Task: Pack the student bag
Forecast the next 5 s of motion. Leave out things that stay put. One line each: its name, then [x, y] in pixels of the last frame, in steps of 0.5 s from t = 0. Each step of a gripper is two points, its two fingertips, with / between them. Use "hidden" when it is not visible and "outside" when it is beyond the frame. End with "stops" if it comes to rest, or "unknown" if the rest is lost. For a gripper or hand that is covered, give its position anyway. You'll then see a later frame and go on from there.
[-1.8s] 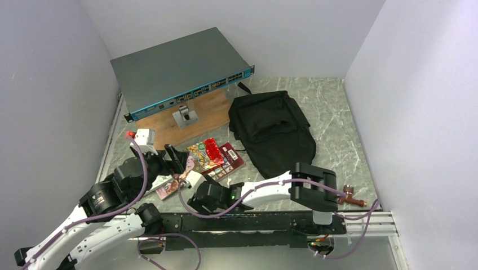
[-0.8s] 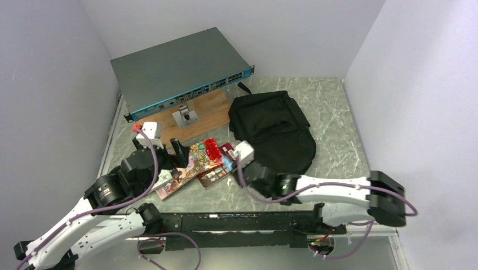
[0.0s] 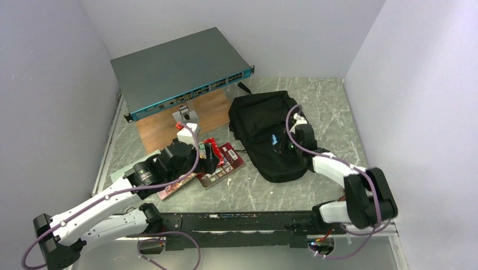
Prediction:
robot's left gripper: [198, 156]/[219, 159] [206, 159]/[226, 162] [213, 162]/[232, 166] [215, 164]/[233, 166] [216, 164]/[233, 167] [219, 166]/[236, 169] [219, 165]/[236, 168] [217, 166]/[235, 169] [226, 161]/[242, 163] [242, 140]/[254, 141] [247, 139]/[254, 140]
robot's right gripper: [275, 147]/[278, 147] [269, 126]/[272, 126] [265, 124]/[269, 124] [265, 119]/[270, 119] [258, 119]/[267, 121] [265, 127]/[275, 129] [249, 116]/[259, 115] [245, 123]/[256, 121] [256, 124]/[256, 124] stops

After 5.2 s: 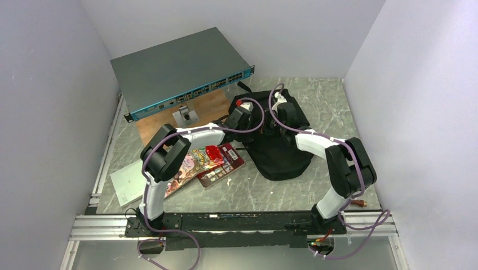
robot's left gripper: [251, 138]/[251, 139] [249, 139]/[249, 139] [250, 140]/[250, 140] [250, 143]/[250, 143] [233, 146]/[248, 149] [208, 158]/[223, 162] [198, 163]/[214, 166] [180, 169]/[199, 168] [173, 170]/[193, 168] [184, 171]/[204, 170] [212, 157]/[228, 154]
robot's right gripper: [255, 126]/[255, 126] [273, 121]/[273, 121] [298, 122]/[298, 122] [304, 121]/[310, 124] [277, 128]/[294, 130] [239, 164]/[252, 155] [238, 154]/[240, 140] [239, 155]/[239, 144] [239, 156]/[238, 145] [241, 153]/[250, 140] [251, 165]/[258, 160]

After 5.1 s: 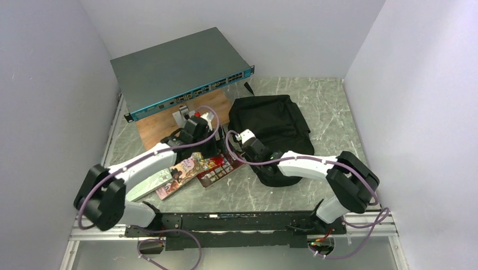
robot's left gripper: [219, 154]/[234, 150] [232, 148]/[242, 141] [241, 141]/[244, 139] [246, 140]/[246, 140] [245, 141]/[245, 141] [244, 141]/[244, 141] [244, 142]/[244, 142] [244, 146]/[244, 146] [233, 152]/[243, 148] [229, 152]/[238, 171] [253, 158]/[252, 171]
robot's right gripper: [254, 163]/[256, 162] [254, 160]/[254, 160] [254, 161]/[255, 161] [244, 164]/[253, 151] [236, 164]/[238, 149] [232, 151]/[232, 147] [241, 167]/[241, 167] [261, 181]/[261, 181] [263, 172]/[263, 171] [266, 174]/[266, 174] [266, 174]/[266, 174]

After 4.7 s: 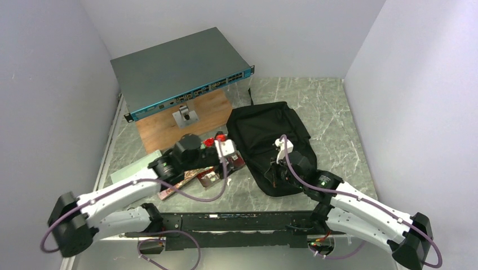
robot's left gripper: [236, 147]/[242, 167] [256, 162]/[255, 171] [265, 170]/[263, 178] [265, 174]/[265, 174] [266, 175]/[266, 175] [266, 178]/[266, 178] [265, 180]/[265, 180] [265, 180]/[265, 180] [272, 174]/[270, 187] [271, 171]/[271, 180] [267, 175]/[267, 175]
robot's right gripper: [265, 174]/[266, 174] [266, 175]/[266, 175] [264, 178]/[264, 178] [271, 175]/[280, 177] [270, 177]/[280, 180] [268, 172]/[276, 175] [270, 178]/[279, 181] [273, 179]/[273, 179] [278, 171]/[278, 171] [276, 170]/[276, 170] [293, 173]/[293, 173]

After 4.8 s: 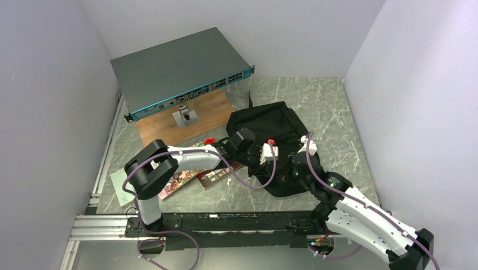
robot's left gripper: [270, 175]/[270, 175] [260, 173]/[260, 173] [277, 157]/[278, 177] [292, 173]/[293, 178] [279, 187]/[279, 187] [281, 191]/[281, 191] [282, 193]/[285, 209] [264, 164]/[273, 182] [253, 169]/[263, 178] [260, 161]/[272, 166] [257, 156]/[268, 162]
robot's right gripper: [281, 170]/[281, 170] [315, 166]/[315, 167] [304, 152]/[304, 152] [303, 152]/[304, 152] [315, 153]/[315, 153] [315, 150]/[316, 150] [319, 137]/[327, 143] [271, 149]/[287, 150] [282, 185]/[284, 186] [276, 196]/[278, 197] [264, 185]/[274, 190]

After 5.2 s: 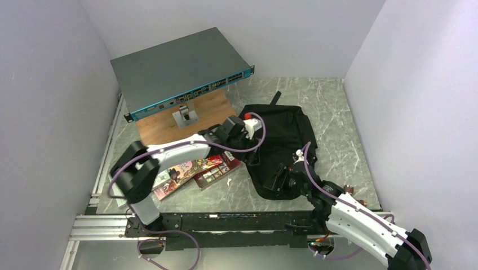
robot's left gripper: [248, 156]/[259, 163] [244, 168]/[253, 167] [254, 171]/[257, 170] [265, 149]/[265, 149] [262, 146]/[262, 146] [261, 147]/[261, 147] [260, 146]/[260, 146] [266, 132]/[266, 131] [229, 151]/[240, 152] [189, 162]/[205, 163] [179, 177]/[194, 173]
robot's right gripper: [265, 185]/[275, 189] [265, 186]/[275, 190] [266, 185]/[276, 188] [267, 171]/[282, 174] [269, 156]/[291, 150] [265, 170]/[285, 158] [278, 157]/[286, 152] [287, 140]/[287, 140] [279, 133]/[280, 133] [250, 146]/[267, 140] [213, 162]/[226, 163]

